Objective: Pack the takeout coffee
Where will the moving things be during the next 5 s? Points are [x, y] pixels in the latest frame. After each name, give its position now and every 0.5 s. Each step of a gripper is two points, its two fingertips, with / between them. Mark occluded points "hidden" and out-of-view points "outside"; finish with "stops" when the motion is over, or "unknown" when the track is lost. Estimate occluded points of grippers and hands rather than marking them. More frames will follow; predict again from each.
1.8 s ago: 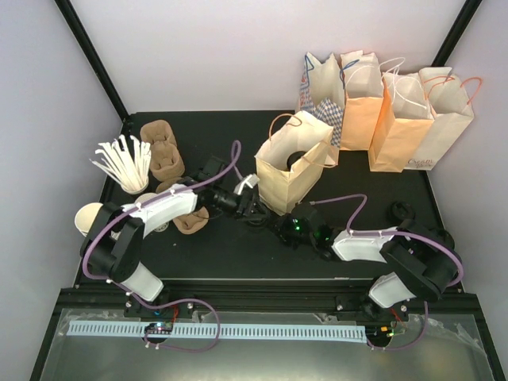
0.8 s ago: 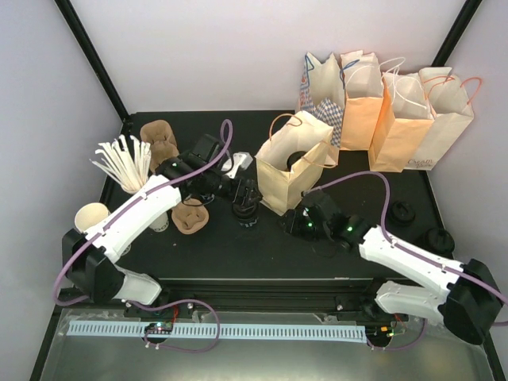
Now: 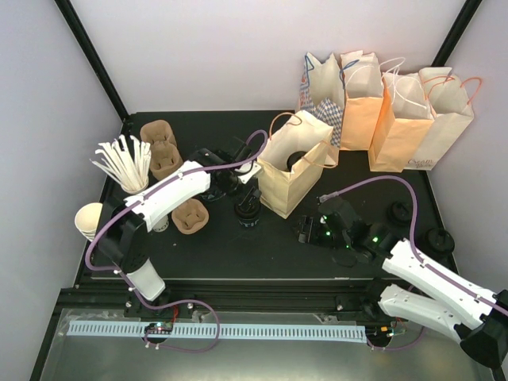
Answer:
black lidded coffee cup with white lettering: [248, 213] [248, 213] [248, 213] [245, 213] [243, 215] [241, 220] stops
robot's left gripper: [236, 192]/[258, 206] [238, 195]/[258, 209] [240, 199]/[258, 213] [240, 199]/[256, 212] [233, 206]/[255, 208] [230, 213]/[252, 210] [229, 215]/[251, 212] [231, 217]/[252, 215] stops
robot's right gripper: [292, 227]/[312, 231] [292, 227]/[312, 231] [291, 227]/[311, 230] [289, 226]/[309, 230] [267, 228]/[277, 235] [252, 218]/[258, 225] [250, 219]/[253, 222] [251, 223]/[253, 226] stops

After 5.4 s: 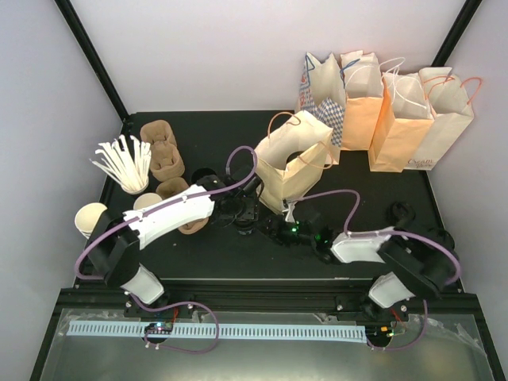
cream paper bag with orange handles: [291, 164] [291, 164] [291, 164] [291, 164] [292, 165] [295, 166] [292, 165] [288, 171] [287, 193] [287, 194] [285, 200]
black lidded coffee cup with white lettering: [245, 221] [242, 223] [242, 205] [254, 161] [269, 140] [272, 142] [273, 146] [271, 147] [266, 160] [266, 176] [264, 181]
black lidded coffee cup: [296, 164] [296, 164] [296, 164] [296, 164] [297, 164] [299, 166] [298, 165] [296, 172] [297, 192] [299, 198] [299, 205]
robot's left gripper: [234, 215]/[256, 215] [234, 219]/[256, 223] [228, 195]/[252, 202] [233, 153]/[257, 160] [246, 131]/[270, 138] [250, 135]/[273, 143] [252, 138]/[274, 147] [250, 141]/[272, 147] [246, 149]/[266, 157] [244, 168]/[261, 178] [235, 164]/[254, 174]
robot's right gripper: [255, 224]/[259, 228] [276, 231]/[285, 234] [286, 215]/[299, 216] [307, 151]/[323, 152] [316, 118]/[337, 122] [323, 128]/[344, 132] [321, 126]/[345, 124] [317, 133]/[322, 132] [311, 178]/[318, 176] [314, 193]/[329, 190] [313, 193]/[329, 189]

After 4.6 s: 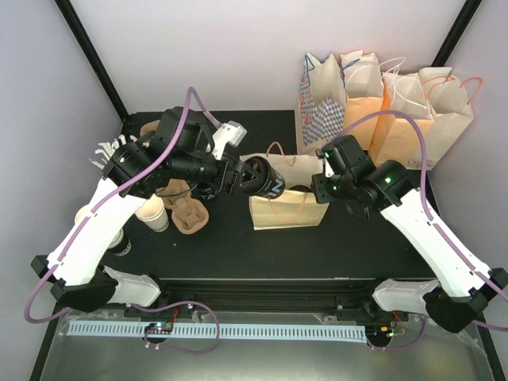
cream paper bag with orange handles: [287, 192] [284, 202] [282, 214] [283, 226] [276, 219] [273, 212] stops
black lidded coffee cup with white lettering: [266, 179] [264, 182] [261, 199] [253, 226] hidden hidden hidden hidden hidden hidden hidden
black lidded coffee cup: [299, 198] [299, 207] [298, 215] [295, 223] [290, 219] [287, 215] stops
brown pulp cup carrier: hidden hidden [282, 216] [280, 220] [276, 218] [273, 215] stops
robot's left gripper: [244, 169]/[261, 179] [234, 163]/[253, 173] [243, 191]/[260, 206] [236, 212]/[253, 230] [249, 198]/[268, 218] [253, 201]/[270, 220] [249, 205]/[265, 224] [252, 201]/[266, 223] [256, 195]/[269, 218] stops
robot's right gripper: [312, 187]/[327, 185] [315, 198]/[332, 194] [312, 232]/[327, 228] [304, 224]/[322, 220] [295, 209]/[310, 206] [298, 207]/[312, 205] [309, 198]/[319, 198] [297, 194]/[314, 192] [275, 180]/[298, 177] [269, 175]/[292, 172] [290, 191]/[303, 192]

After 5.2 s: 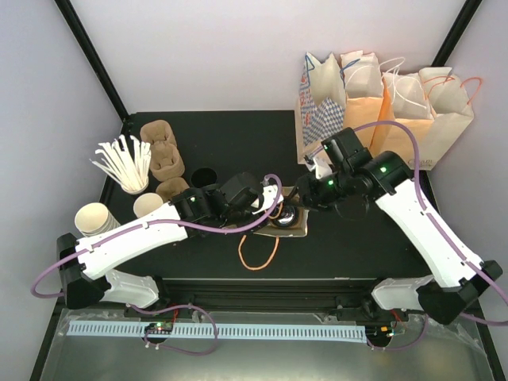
cream paper bag with orange handles: [269, 211] [269, 204] [272, 197] [275, 195] [280, 192] [286, 196] [290, 192] [292, 190] [289, 193] [286, 200] [281, 203]
black lidded coffee cup: [284, 214] [284, 210] [286, 195] [289, 190] [298, 192] [303, 199] [304, 196] [305, 196] [303, 199] [300, 205] [297, 210]
brown pulp cup carrier: [271, 214] [271, 210] [274, 199] [275, 196] hidden [290, 197] [291, 196] [292, 195] [291, 198] [288, 202] [284, 207]
blue checkered paper bag: [321, 110] [321, 110] [321, 110] [321, 110] [321, 110] [321, 110] [321, 110] [321, 110] [318, 109] [312, 108] [308, 110]
robot's left gripper: [255, 194]/[267, 217] [252, 193]/[264, 217] [252, 196]/[263, 220] [253, 197]/[263, 220] [258, 186]/[270, 208] [268, 183]/[279, 205] [273, 179]/[284, 201] [273, 178]/[283, 199] [270, 181]/[281, 202] [269, 188]/[279, 209] [264, 192]/[274, 213]
robot's right gripper: [287, 202]/[299, 205] [268, 184]/[276, 189] [265, 160]/[267, 163] [265, 147]/[268, 155] [279, 146]/[282, 160] [305, 150]/[313, 170] [321, 162]/[338, 176] [318, 161]/[332, 173] [297, 170]/[310, 178] [276, 183]/[287, 188] [278, 191]/[290, 194]

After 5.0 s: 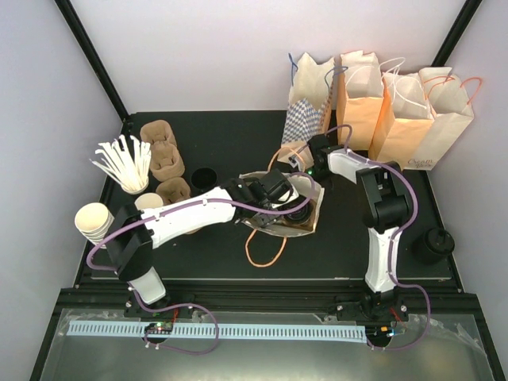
cream paper bag with orange handles: [281, 203] [277, 210] [272, 224] [266, 238] [260, 238] [257, 238] [255, 239] stops
black lidded coffee cup: [297, 210] [292, 215] [287, 224] [283, 232] [274, 242] [270, 246] [269, 247] [267, 246] stops
brown pulp cup carrier: [284, 207] [280, 213] hidden hidden hidden hidden [261, 236] [259, 234] [259, 236] hidden hidden
robot's left gripper: [263, 193]/[274, 214] [258, 201]/[270, 221] [254, 214]/[265, 235] [248, 219]/[260, 240] [240, 222]/[254, 242] [236, 226]/[251, 245] [235, 226]/[250, 245] [233, 225]/[249, 242] [235, 221]/[252, 236] [237, 219]/[254, 233] [235, 223]/[252, 237]
robot's right gripper: [277, 191]/[289, 194] [277, 190]/[289, 191] [283, 199]/[298, 199] [293, 205]/[310, 205] [284, 222]/[300, 219] [284, 219]/[300, 216] [262, 207]/[277, 208] [253, 212]/[266, 215] stops

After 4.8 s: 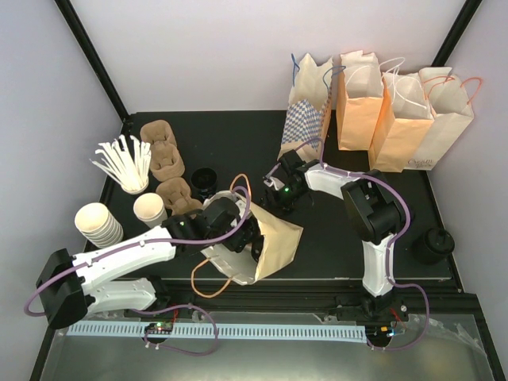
cream paper bag with orange handles: [252, 237] [254, 234] [254, 233] [253, 232] [251, 233] [247, 236] [244, 239] [243, 238] [258, 228] [269, 221] [268, 219]
black lidded coffee cup: [264, 248] [265, 248] [264, 249] [263, 250] [260, 250] [256, 250] [255, 250] [253, 250] [264, 241] [273, 234] [273, 232]
robot's left gripper: [235, 221]/[252, 235] [236, 222]/[253, 236] [234, 223]/[252, 237] [227, 227]/[247, 242] [226, 228]/[245, 241] [223, 228]/[244, 238] [223, 227]/[243, 235] [226, 227]/[246, 236] [236, 222]/[256, 231] [243, 214]/[263, 226] [244, 214]/[263, 227]
robot's right gripper: [255, 213]/[268, 216] [256, 214]/[269, 216] [256, 214]/[269, 217] [256, 215]/[269, 217] [256, 215]/[269, 217] [257, 216]/[269, 218] [258, 219]/[271, 221] [257, 219]/[270, 221] [261, 217]/[275, 218] [287, 184]/[304, 187] [308, 179]/[328, 181]

